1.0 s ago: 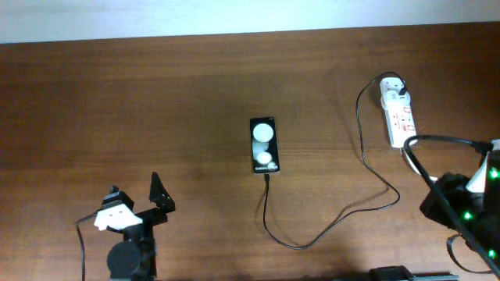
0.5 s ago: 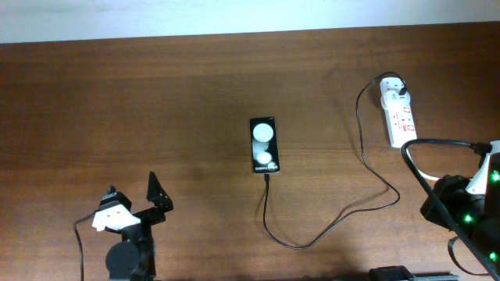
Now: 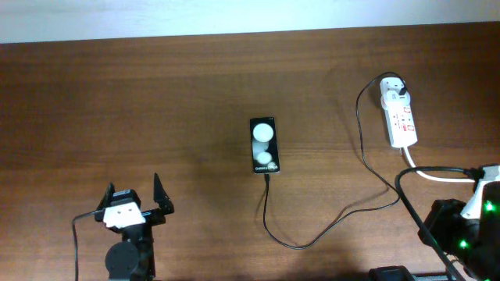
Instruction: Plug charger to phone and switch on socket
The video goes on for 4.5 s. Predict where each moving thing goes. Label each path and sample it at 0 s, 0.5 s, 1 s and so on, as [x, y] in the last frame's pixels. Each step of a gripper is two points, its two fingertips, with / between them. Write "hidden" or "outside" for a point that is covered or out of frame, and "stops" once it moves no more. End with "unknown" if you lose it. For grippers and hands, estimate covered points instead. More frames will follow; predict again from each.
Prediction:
robot's right gripper: [435, 204]/[435, 204] [409, 183]/[462, 202] [391, 179]/[439, 196] [390, 183]/[429, 192] [372, 159]/[408, 158] [353, 166]/[388, 165] [341, 172]/[381, 165] stops

